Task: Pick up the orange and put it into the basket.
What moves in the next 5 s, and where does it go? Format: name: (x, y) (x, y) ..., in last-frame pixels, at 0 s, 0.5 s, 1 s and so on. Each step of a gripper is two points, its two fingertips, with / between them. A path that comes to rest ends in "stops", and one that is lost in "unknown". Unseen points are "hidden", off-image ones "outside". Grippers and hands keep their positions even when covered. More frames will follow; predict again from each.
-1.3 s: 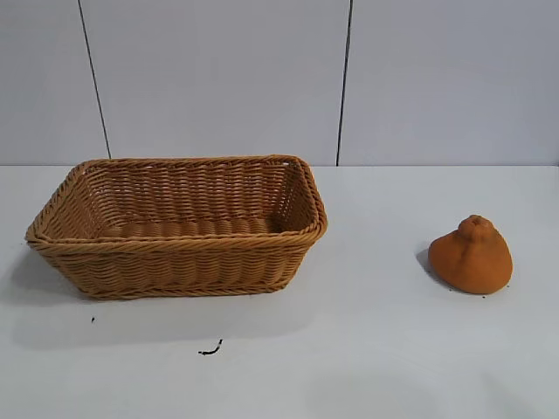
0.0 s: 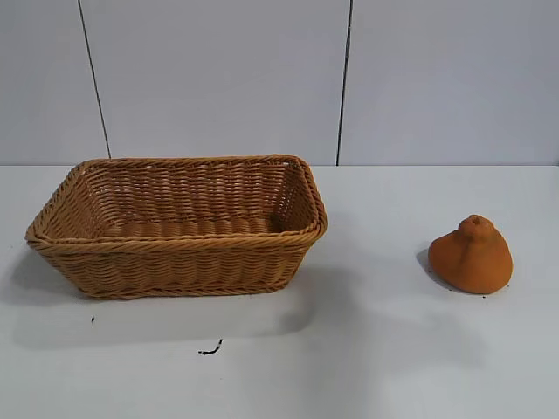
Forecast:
orange with knobby top: (471, 257) (471, 257) (471, 257) (474, 250) (466, 142) (376, 114) (263, 123) (209, 157) (212, 213) (212, 226) (212, 226)
black robot gripper: outside outside (433, 248)/(516, 249) (457, 254)/(503, 241) (457, 153)/(491, 133) (369, 127)/(401, 107) (256, 138)/(285, 120) (193, 145)/(237, 130) (177, 149)/(251, 139) (242, 148)/(324, 141) (332, 145)/(416, 142)

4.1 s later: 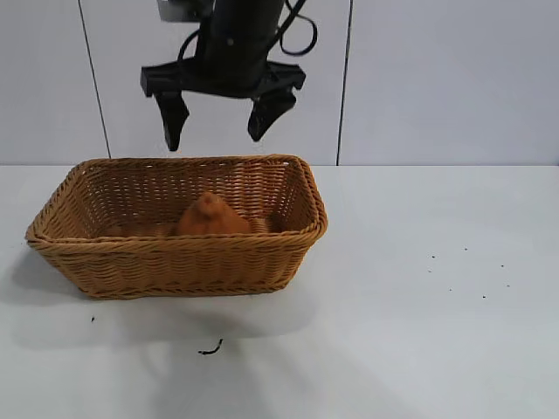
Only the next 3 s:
black robot gripper: (173, 150)/(255, 141) (263, 147)/(346, 141) (353, 144)/(438, 142) (444, 141)/(529, 142) (554, 151)/(557, 147) outside outside

